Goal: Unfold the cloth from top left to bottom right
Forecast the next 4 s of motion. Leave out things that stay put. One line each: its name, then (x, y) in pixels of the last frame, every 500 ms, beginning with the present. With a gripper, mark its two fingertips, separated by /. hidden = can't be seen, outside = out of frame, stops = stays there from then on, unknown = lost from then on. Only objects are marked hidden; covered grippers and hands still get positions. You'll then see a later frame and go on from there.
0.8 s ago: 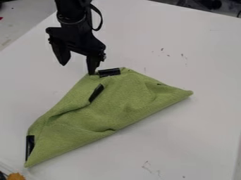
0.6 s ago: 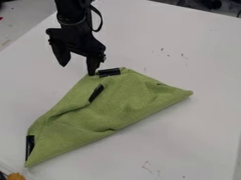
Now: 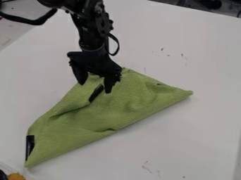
green cloth: (101, 111) (101, 111) (102, 111) (102, 110) (100, 114) (106, 125) (110, 127) (115, 128) (119, 130)
black robot gripper: (82, 85)/(108, 93) (88, 92)/(108, 99) (93, 95)/(102, 98) (104, 88)/(108, 89) (128, 115)/(133, 117) (147, 154)/(154, 156) (149, 159)/(159, 163) (151, 164)/(164, 170) (153, 169)/(169, 178)

